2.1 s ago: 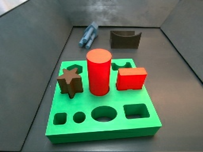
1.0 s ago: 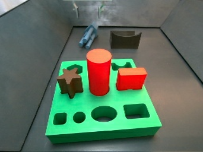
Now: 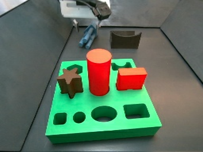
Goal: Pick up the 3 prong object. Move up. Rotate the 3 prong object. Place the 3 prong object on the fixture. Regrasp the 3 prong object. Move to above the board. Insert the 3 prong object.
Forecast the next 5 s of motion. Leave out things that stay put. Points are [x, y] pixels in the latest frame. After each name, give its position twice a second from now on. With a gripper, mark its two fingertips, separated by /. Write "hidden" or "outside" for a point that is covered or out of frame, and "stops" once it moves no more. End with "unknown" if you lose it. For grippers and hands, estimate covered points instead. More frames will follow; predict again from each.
blue three-prong object: [89, 35] [89, 35] [87, 35] [87, 34] [87, 34] [87, 25] [89, 16] stops
gripper: [97, 33]/[80, 32] [96, 41]/[80, 40] [91, 41]/[84, 40] [92, 40]/[84, 40] [92, 40]/[84, 40] [91, 31]/[83, 30] [95, 20]/[87, 21] [95, 21]/[87, 20] [94, 22]/[88, 20] [92, 22]/[89, 20] [91, 23]/[91, 19]

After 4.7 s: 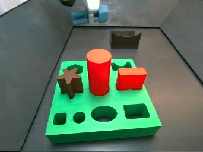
blue three-prong object: [91, 15] [90, 16] [91, 17] [92, 18] [93, 20] [91, 22] [89, 24] [89, 32] [90, 35] stops
gripper: [92, 23]/[90, 20] [91, 23]/[91, 19] [89, 23]/[93, 19] [88, 22]/[94, 20] [87, 22]/[95, 20] [87, 22]/[95, 20] [87, 23]/[95, 22] [87, 33]/[95, 32] [84, 38]/[98, 37] [83, 32]/[100, 30] [82, 20]/[100, 19]

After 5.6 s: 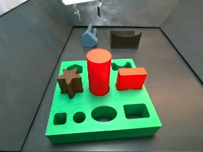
gripper: [82, 20]/[99, 17] [83, 22]/[97, 16] [86, 22]/[95, 16] [89, 22]/[92, 15] [92, 22]/[89, 16] [95, 22]/[86, 16] [98, 21]/[84, 17] [99, 19]/[82, 18] [100, 18]/[81, 19] [99, 25]/[81, 26] [99, 35]/[82, 35]

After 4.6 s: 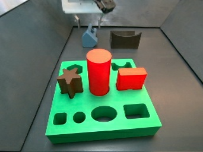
blue three-prong object: [90, 36] [90, 36] [89, 36] [88, 27] [88, 18] [87, 8] [89, 0] [96, 0] [107, 1] [117, 1] [124, 0]
gripper: [99, 27]/[82, 28] [99, 36]/[82, 36] [95, 39]/[87, 39] [95, 32]/[87, 32] [95, 23]/[87, 23] [95, 11]/[86, 12] [95, 1]/[86, 2] [103, 4]/[93, 4] [113, 5]/[103, 5] [121, 6]/[111, 6] [129, 4]/[119, 5]

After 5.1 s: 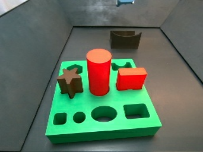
blue three-prong object: [125, 0] [128, 1] [128, 4] [129, 16] [129, 28] stops
gripper: [131, 4]/[121, 5] [135, 4]/[125, 5] [133, 9]/[124, 10] [131, 28]/[123, 28] [131, 37]/[123, 36] [136, 37]/[117, 36] [139, 25]/[119, 24] [143, 11]/[121, 10] outside outside outside

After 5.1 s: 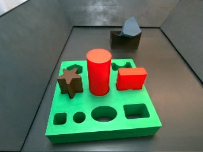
blue three-prong object: [130, 29] [130, 29] [130, 29] [130, 29] [130, 29] [130, 29] [129, 29] [130, 23] [134, 10] [133, 0] hidden
gripper: outside outside outside outside outside [140, 18]/[119, 18] [138, 32]/[118, 32] [134, 25]/[124, 27] [139, 9]/[127, 11] outside outside

